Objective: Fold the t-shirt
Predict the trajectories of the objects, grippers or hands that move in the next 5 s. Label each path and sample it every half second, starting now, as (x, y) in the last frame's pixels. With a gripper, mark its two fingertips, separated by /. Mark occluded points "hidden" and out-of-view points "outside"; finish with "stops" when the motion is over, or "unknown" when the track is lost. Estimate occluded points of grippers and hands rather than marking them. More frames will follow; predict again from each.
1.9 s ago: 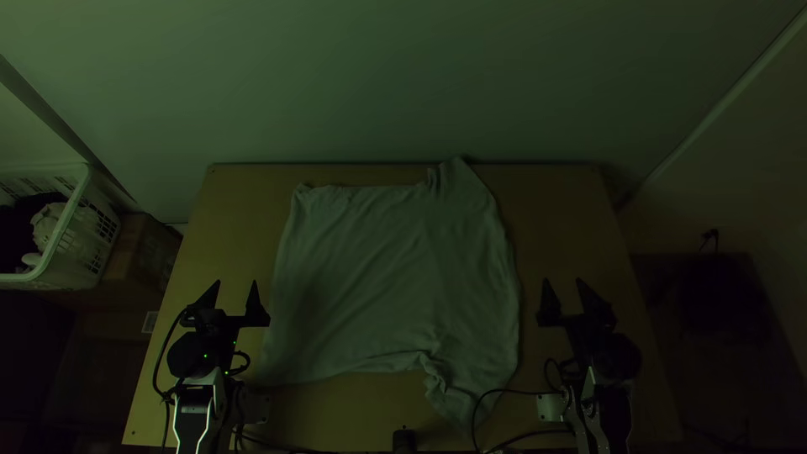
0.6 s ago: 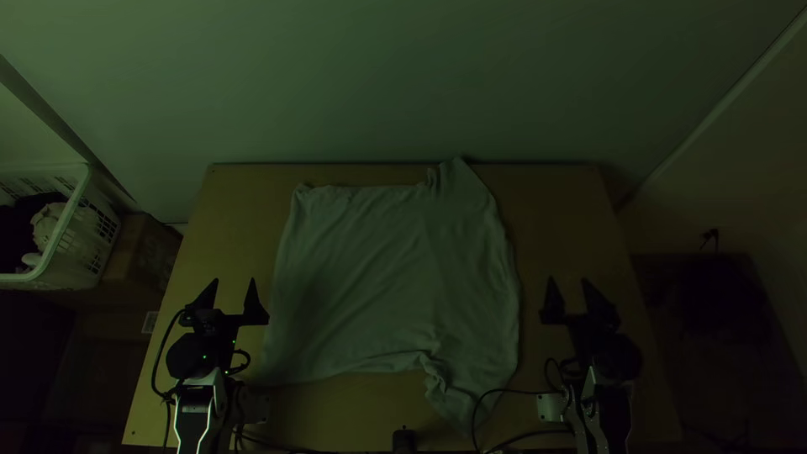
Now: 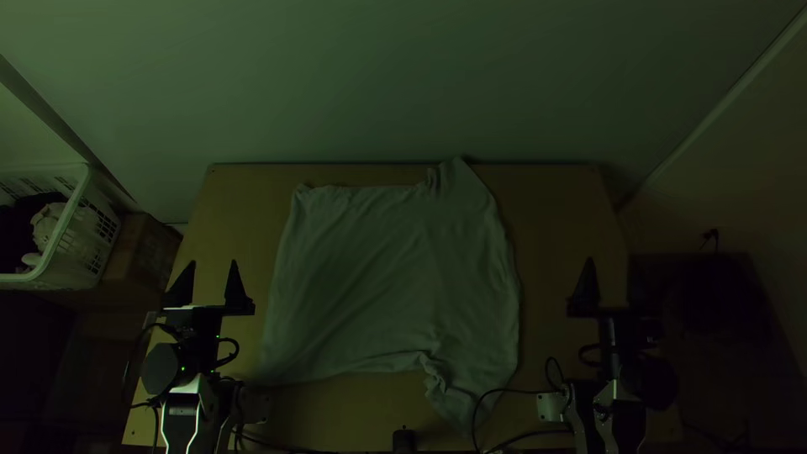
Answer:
robot's left gripper: (195, 258)/(241, 258) (180, 219)/(229, 219) (189, 173)/(236, 174) (226, 161)/(266, 163) (251, 169)/(286, 169) (269, 181)/(299, 178) (277, 183)/(305, 181) (279, 191)/(307, 190) stops
robot's right gripper: (587, 254)/(632, 256) (605, 214)/(652, 216) (598, 158)/(642, 163) (566, 138)/(603, 145) (537, 141)/(570, 149) (518, 149)/(546, 160) (505, 163)/(531, 175) (498, 164)/(523, 176) (489, 173)/(514, 184) (472, 182)/(498, 191) (471, 186)/(497, 194)

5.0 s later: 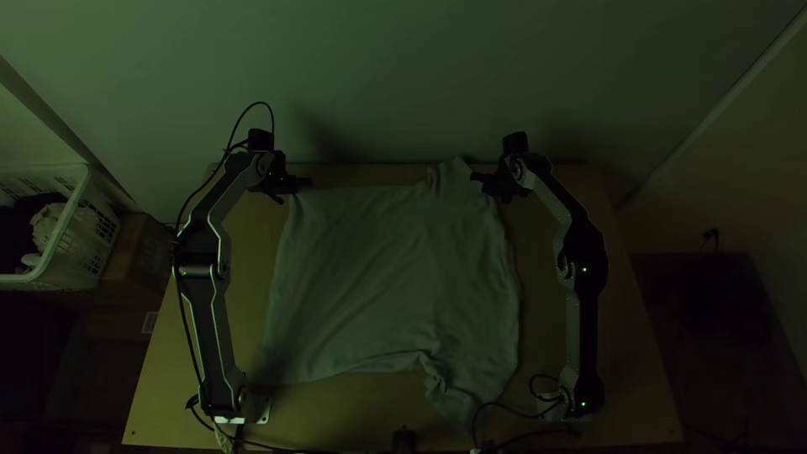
light grey t-shirt: (398, 285) (398, 284) (398, 282) (398, 293) (398, 304) stops
robot's left gripper: (279, 190)/(307, 189) (271, 187)/(299, 185) (266, 185)/(296, 183) (260, 201)/(292, 199) (254, 225)/(287, 224) (255, 247)/(287, 246) (260, 255)/(290, 253) (249, 269)/(281, 270) (241, 324)/(274, 335) (238, 351)/(267, 369) (241, 364)/(269, 383)
robot's right gripper: (471, 186)/(497, 194) (484, 179)/(510, 188) (487, 178)/(516, 187) (489, 202)/(519, 210) (487, 231)/(518, 236) (489, 248)/(521, 251) (496, 260)/(528, 263) (509, 282)/(544, 283) (505, 326)/(540, 329) (498, 353)/(533, 353) (496, 356)/(530, 355)

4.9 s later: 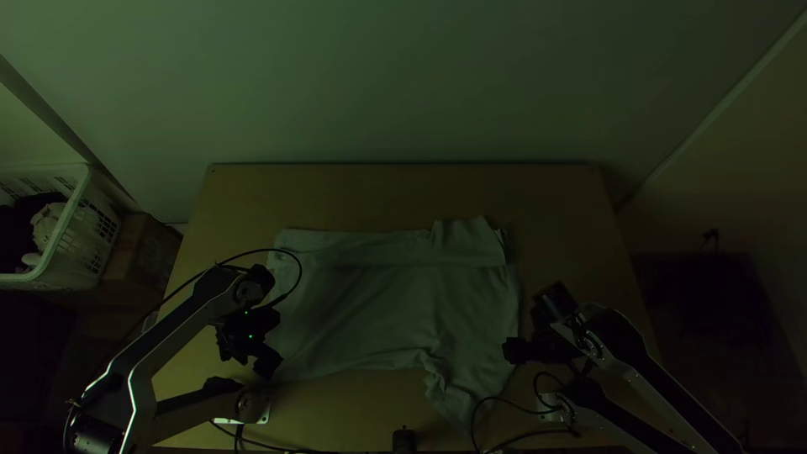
light grey t-shirt: (398, 306) (398, 306) (398, 306) (398, 306) (398, 305) (398, 302) (397, 292) (396, 278) (395, 267) (395, 261) (395, 260)
robot's left gripper: (241, 362)/(268, 381) (245, 363)/(270, 383) (248, 365)/(271, 388) (252, 362)/(276, 385) (252, 358)/(276, 378) (244, 346)/(269, 363) (257, 324)/(257, 324) (260, 292)/(260, 292) (263, 264)/(263, 264) (269, 246)/(269, 246) (261, 238)/(286, 242)
robot's right gripper: (497, 356)/(531, 355) (496, 357)/(530, 356) (496, 370)/(530, 369) (492, 378)/(526, 375) (477, 375)/(509, 368) (495, 351)/(527, 350) (492, 325)/(524, 324) (489, 289)/(521, 290) (489, 254)/(519, 259) (483, 234)/(512, 239) (483, 224)/(511, 229)

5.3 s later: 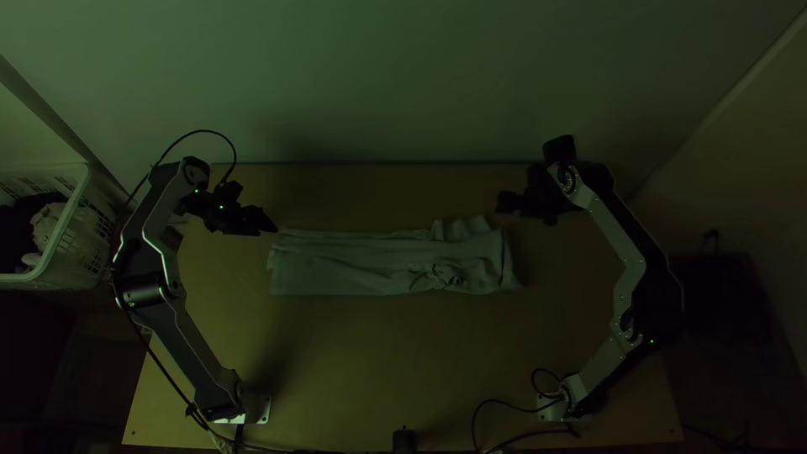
light grey t-shirt: (395, 260) (395, 260) (395, 260) (376, 260) (351, 259) (315, 257) (334, 255) (357, 255) (370, 257) stops
robot's left gripper: (256, 235)/(278, 232) (259, 259)/(275, 250) (281, 259)/(298, 252) (299, 257)/(320, 252) (238, 254)/(261, 244) (201, 238)/(232, 233) (255, 219)/(289, 221) (312, 218)/(346, 226) (364, 226)/(396, 237) (399, 232)/(430, 242) (352, 188)/(385, 192)
robot's right gripper: (492, 209)/(522, 213) (526, 181)/(558, 189) (536, 174)/(569, 183) (538, 173)/(571, 182) (535, 186)/(568, 195) (536, 197)/(569, 205) (547, 199)/(581, 209) (547, 203)/(580, 213) (540, 207)/(572, 218) (527, 219)/(559, 228) (529, 202)/(562, 207)

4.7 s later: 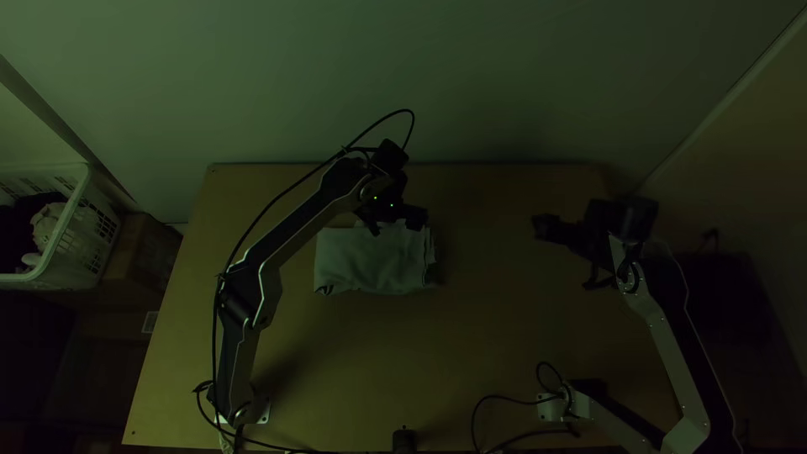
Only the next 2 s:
robot's left gripper: (392, 221)/(424, 229) (310, 167)/(345, 168) (209, 166)/(250, 165) (146, 207)/(194, 200) (173, 247)/(217, 241)
robot's right gripper: (528, 215)/(560, 223) (535, 194)/(570, 197) (588, 176)/(635, 174) (624, 228)/(682, 223) (590, 258)/(639, 256)

